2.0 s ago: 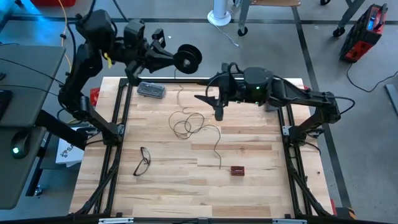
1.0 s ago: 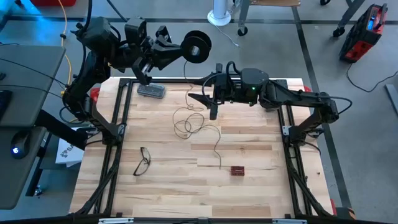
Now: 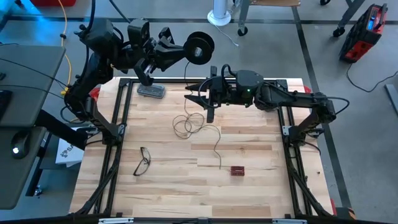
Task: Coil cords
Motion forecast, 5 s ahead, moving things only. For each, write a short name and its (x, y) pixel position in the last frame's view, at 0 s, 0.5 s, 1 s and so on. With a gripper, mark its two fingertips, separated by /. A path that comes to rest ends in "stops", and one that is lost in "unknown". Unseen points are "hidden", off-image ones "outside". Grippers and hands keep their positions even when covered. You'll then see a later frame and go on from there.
black spool: (199, 48) (197, 48) (186, 47) (180, 65) (182, 75) (186, 81) (193, 88) (201, 94) (208, 101) (220, 95) (224, 89)
robot's left gripper: (191, 51)/(191, 51) (189, 51)/(189, 51) (179, 50)/(179, 50) (173, 63)/(173, 63) (177, 86)/(177, 86) (183, 81)/(183, 81) (176, 62)/(176, 62) (171, 79)/(171, 79) (197, 97)/(197, 97) (219, 90)/(219, 90) (215, 81)/(215, 81)
robot's right gripper: (185, 95)/(186, 88) (185, 94)/(186, 89) (194, 90)/(194, 90) (207, 93)/(207, 93) (214, 83)/(214, 83) (214, 85)/(214, 85) (214, 88)/(214, 88) (219, 85)/(219, 85) (217, 78)/(217, 78) (212, 80)/(212, 80) (211, 89)/(211, 89)

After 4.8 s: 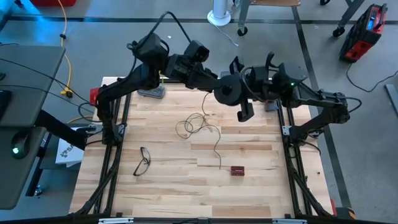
black spool: (228, 90) (219, 88) (207, 92) (208, 83) (197, 57) (169, 53) (187, 43) (194, 40) (194, 35) (194, 37) (195, 39)
robot's left gripper: (222, 85)/(222, 85) (212, 82)/(212, 82) (198, 88)/(198, 88) (199, 78)/(199, 78) (187, 57)/(187, 57) (159, 52)/(159, 52) (181, 44)/(181, 44) (185, 41)/(185, 41) (186, 39)/(186, 39) (186, 41)/(186, 41) (186, 43)/(186, 43)
robot's right gripper: (212, 85)/(212, 85) (205, 93)/(205, 93) (195, 96)/(195, 96) (188, 100)/(188, 100) (187, 100)/(184, 95) (192, 94)/(190, 88) (190, 86)/(190, 79) (190, 93)/(189, 85) (193, 78)/(195, 70) (195, 79)/(196, 71) (190, 80)/(192, 73)

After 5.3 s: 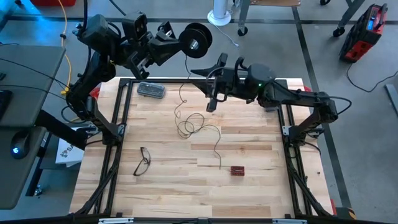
black spool: (195, 40) (196, 40) (189, 45) (180, 65) (198, 87) (214, 95) (216, 93) (210, 89) (202, 67) (199, 48) (206, 38)
robot's left gripper: (186, 43)/(186, 43) (187, 43)/(187, 44) (178, 40)/(178, 40) (173, 64)/(173, 64) (192, 93)/(192, 93) (211, 90)/(211, 90) (208, 85)/(208, 85) (199, 87)/(199, 87) (193, 66)/(193, 66) (185, 49)/(185, 49) (193, 40)/(193, 40)
robot's right gripper: (189, 79)/(191, 71) (189, 78)/(190, 74) (199, 91)/(199, 91) (214, 88)/(214, 88) (215, 79)/(215, 79) (210, 80)/(210, 80) (213, 81)/(213, 81) (209, 86)/(206, 76) (205, 85)/(203, 75) (206, 80)/(206, 70) (203, 82)/(204, 74)

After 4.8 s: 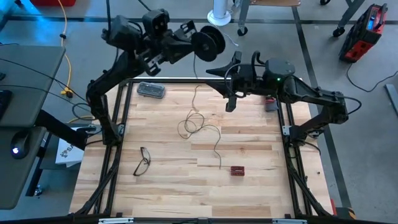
black spool: (208, 44) (202, 32) (201, 28) (199, 26) (188, 16) (172, 22) (166, 39) (162, 57) (163, 63) (172, 79) (175, 85)
robot's left gripper: (198, 46)/(198, 46) (193, 36)/(193, 36) (192, 32)/(192, 32) (192, 31)/(192, 31) (182, 21)/(182, 21) (164, 23)/(164, 23) (158, 42)/(158, 42) (155, 58)/(155, 58) (156, 62)/(156, 62) (167, 77)/(167, 77) (170, 81)/(170, 81)
robot's right gripper: (204, 82)/(206, 73) (197, 83)/(199, 74) (194, 76)/(196, 67) (189, 76)/(191, 69) (192, 80)/(192, 80) (195, 82)/(195, 82) (195, 82)/(195, 82) (195, 82)/(195, 82) (200, 77)/(200, 77) stops

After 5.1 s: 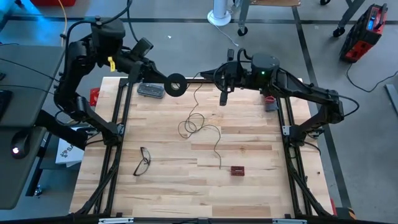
black spool: (175, 85) (184, 94) (203, 101) (209, 94) (208, 83) (209, 80) (209, 77) (209, 71) (207, 56) (206, 49) (204, 47)
robot's left gripper: (170, 82)/(170, 82) (178, 91)/(178, 91) (199, 96)/(199, 96) (202, 92)/(202, 92) (199, 76)/(199, 76) (200, 74)/(200, 74) (200, 74)/(200, 74) (201, 69)/(201, 69) (197, 52)/(197, 52) (192, 42)/(192, 42) (192, 41)/(192, 41)
robot's right gripper: (201, 74)/(201, 74) (201, 71)/(201, 71) (199, 78)/(199, 78) (199, 84)/(199, 80) (198, 84)/(199, 76) (196, 88)/(196, 80) (197, 83)/(197, 77) (188, 87)/(188, 86) (188, 91)/(188, 91) (193, 87)/(193, 87) (193, 88)/(193, 88)

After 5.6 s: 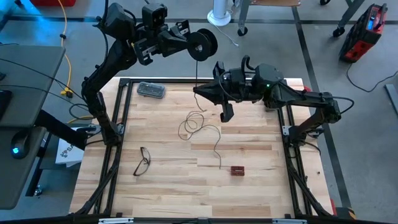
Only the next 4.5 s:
black spool: (202, 45) (202, 47) (188, 50) (177, 57) (175, 61) stops
robot's left gripper: (192, 42)/(192, 42) (191, 43)/(191, 43) (181, 46)/(181, 46) (166, 58)/(166, 58) (168, 62)/(168, 62) stops
robot's right gripper: (193, 92)/(193, 92) (196, 97)/(196, 97) (201, 99)/(201, 97) (194, 96)/(195, 85) (180, 105)/(180, 95) (180, 103)/(180, 92) (178, 109)/(177, 99) (177, 107)/(177, 100) (179, 107)/(179, 102) (194, 110)/(194, 110)

